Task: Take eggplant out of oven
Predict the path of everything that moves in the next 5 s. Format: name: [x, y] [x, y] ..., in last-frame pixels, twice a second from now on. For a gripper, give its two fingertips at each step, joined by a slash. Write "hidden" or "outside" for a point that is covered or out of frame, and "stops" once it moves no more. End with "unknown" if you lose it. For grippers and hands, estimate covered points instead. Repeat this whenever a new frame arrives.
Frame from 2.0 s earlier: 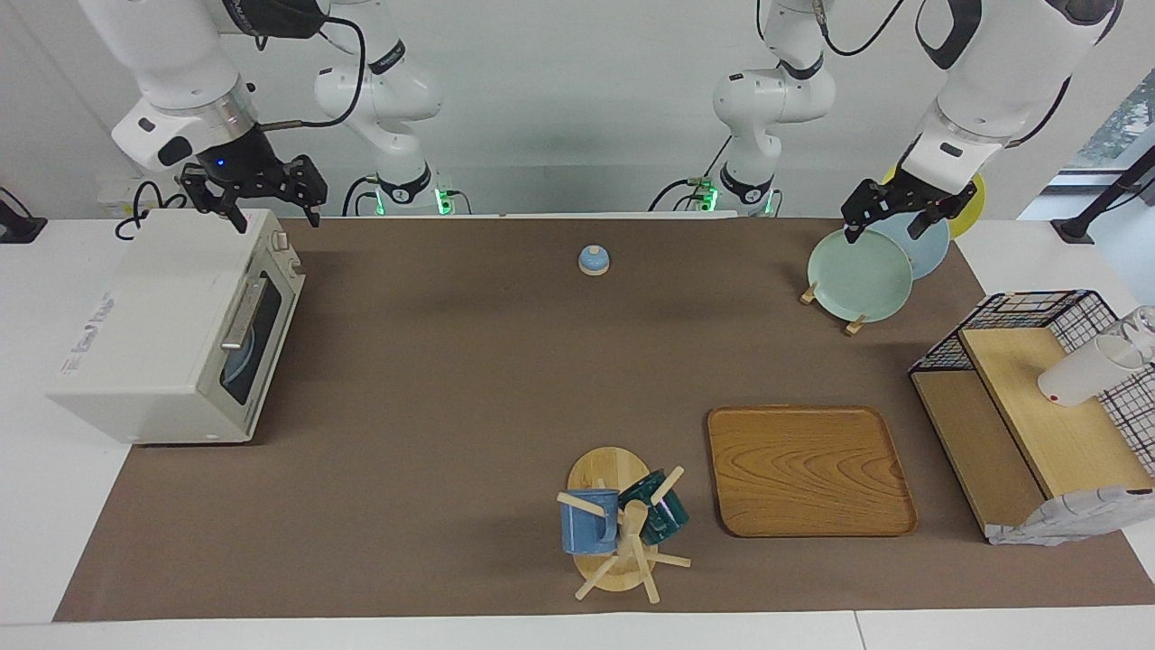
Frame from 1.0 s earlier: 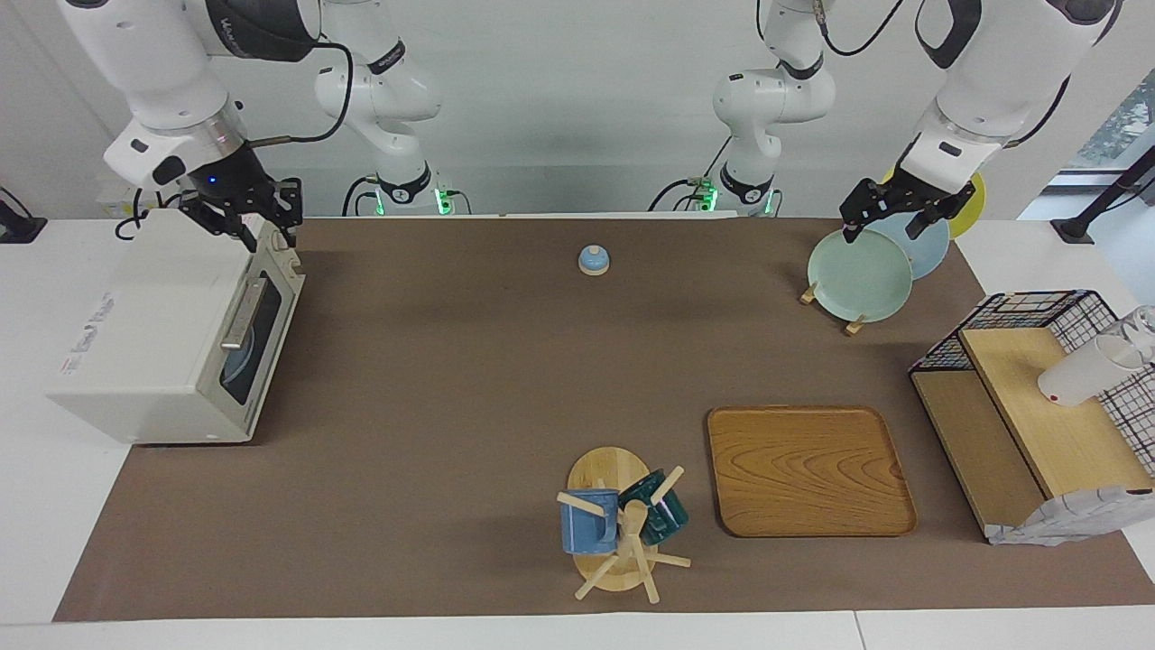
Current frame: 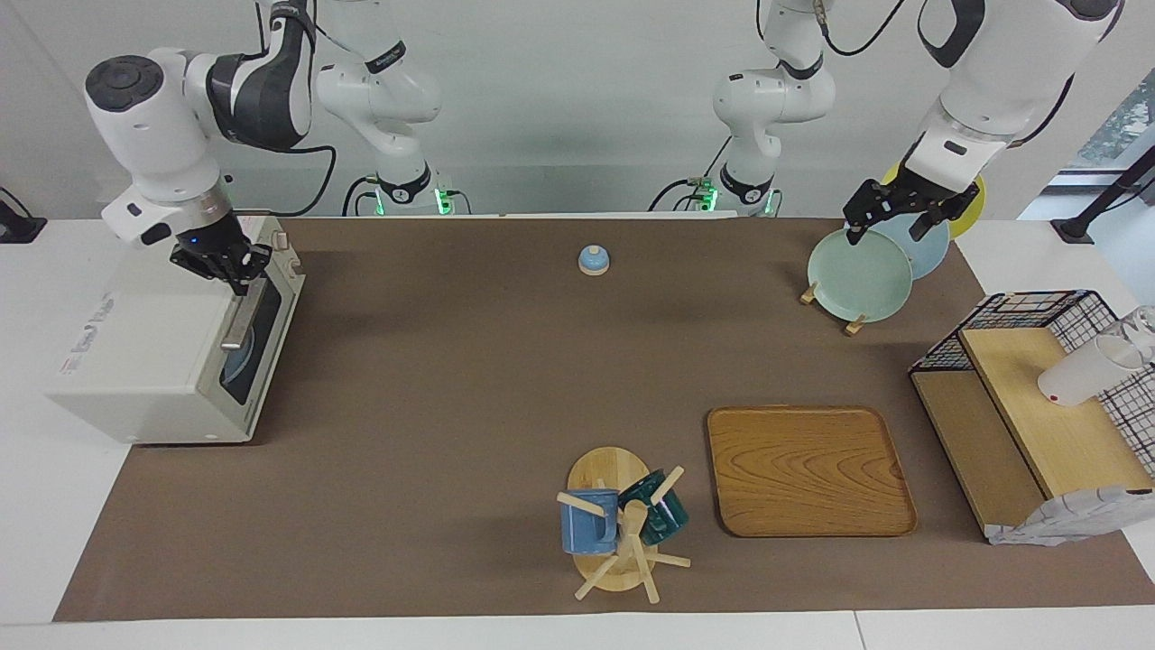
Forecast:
toaster oven door: [256, 339] [256, 339] [256, 339] [255, 339] [261, 343] [280, 351] [301, 361] [313, 365] stops
light blue plate: [220, 345] [220, 345] [220, 345] [220, 345] [220, 345] [226, 347] [238, 352] [247, 354] [254, 354] stops
dark purple eggplant: hidden hidden hidden hidden hidden [220, 349] [237, 347] [247, 347] [256, 347] stops
robot's left gripper: [858, 239]/[916, 234] [859, 241]/[917, 236] [860, 241]/[918, 236] [861, 242]/[914, 238] [882, 245]/[885, 245] [876, 246]/[891, 245] [856, 242]/[914, 238] [857, 243]/[913, 239] [877, 248]/[884, 247] [878, 248]/[881, 247] [858, 245]/[907, 243]
robot's right gripper: [239, 293]/[240, 293] [237, 303]/[238, 303] [238, 303]/[239, 303] [245, 305]/[246, 305] [266, 309]/[267, 309] [336, 346]/[337, 346] [360, 368]/[360, 368] [363, 371]/[363, 371] [388, 368]/[388, 368] [310, 320]/[337, 321] [299, 334]/[336, 333]

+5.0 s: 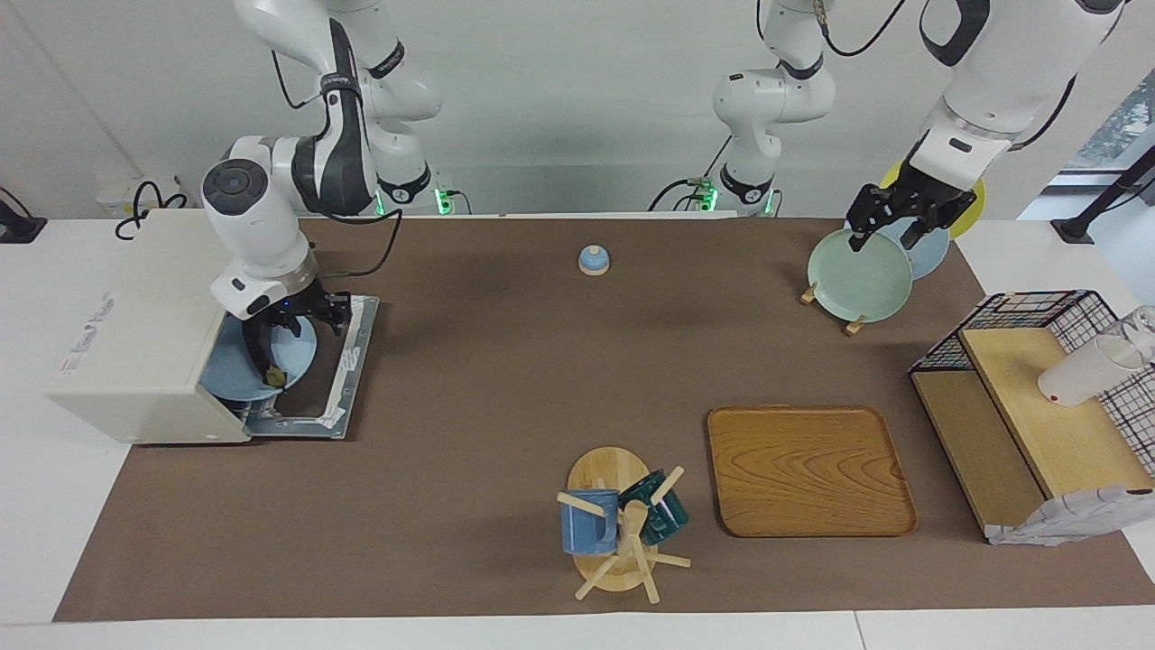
light blue plate: [258, 354] [258, 354] [258, 354] [267, 358] [323, 358] [415, 340] [492, 342] [569, 344] [588, 349] stops
dark purple eggplant: [260, 347] [260, 347] [260, 347] [269, 351] [325, 348] [417, 334] [494, 337] [571, 339] [587, 345] stops
robot's left gripper: [860, 246]/[905, 244] [856, 248]/[914, 245] [853, 259]/[909, 255] [820, 264]/[871, 263] [813, 269]/[863, 268] [813, 269]/[864, 268] [814, 270]/[864, 269] [814, 272]/[863, 272] [812, 273]/[860, 273] [781, 272]/[831, 275] [641, 306]/[689, 306]
robot's right gripper: [299, 332]/[337, 331] [303, 339]/[330, 337] [305, 343]/[324, 341] [321, 342]/[323, 341] [401, 330]/[403, 330] [492, 319]/[493, 319] [601, 322]/[602, 322] [625, 334]/[627, 334] [629, 336]/[650, 333] [527, 327]/[534, 326] [405, 340]/[405, 340]

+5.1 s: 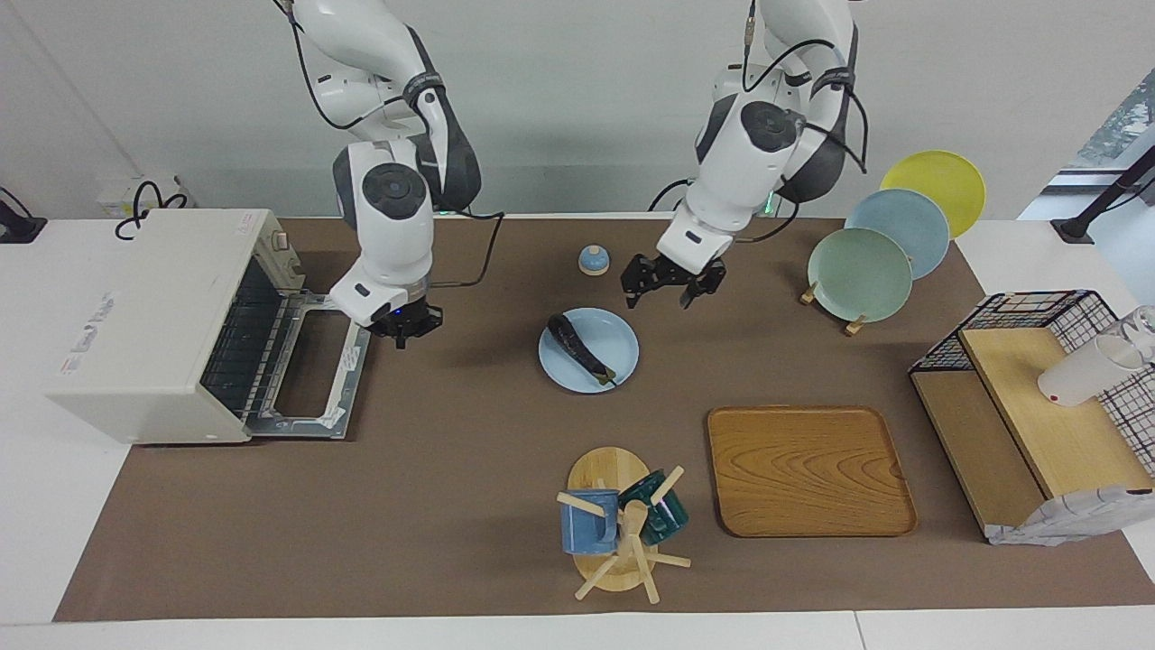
toaster oven door: [314, 365] [314, 365] [314, 365] [314, 365] [312, 364] [287, 351] [256, 339] stops
dark purple eggplant: [579, 350] [579, 350] [579, 350] [580, 350] [586, 349] [611, 357] [717, 389] [796, 437] [817, 475] stops
robot's left gripper: [620, 311]/[667, 308] [566, 335]/[604, 318] [561, 348]/[592, 322] [567, 358]/[596, 333] [575, 356]/[587, 346] [578, 361]/[590, 351] [712, 397]/[727, 389] [798, 446]/[814, 441] [803, 473]/[820, 469] [796, 474]/[825, 468] [818, 456]/[867, 447]
robot's right gripper: [393, 349]/[394, 349] [374, 362]/[374, 362] [376, 368]/[377, 368] [368, 371]/[368, 371] [364, 370]/[364, 370] [321, 337]/[322, 337] [242, 315]/[243, 315] [253, 299]/[253, 298] [271, 261]/[282, 259] [273, 262]/[326, 252] [257, 254]/[325, 245]

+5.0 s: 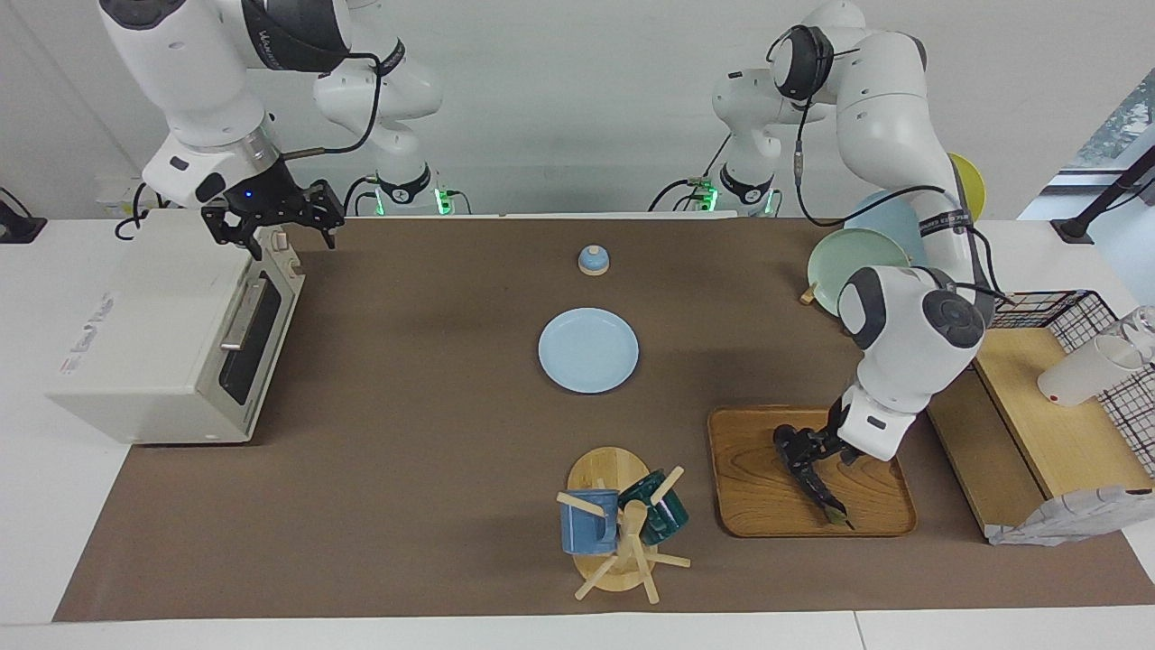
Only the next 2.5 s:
robot's left gripper: [820, 453]/[870, 444] [866, 334]/[922, 324] [844, 253]/[900, 246] [840, 236]/[898, 230] stops
robot's right gripper: [257, 255]/[325, 245] [252, 254]/[320, 245] [247, 254]/[316, 246] [245, 252]/[313, 244] [240, 253]/[308, 245] [229, 250]/[296, 247]

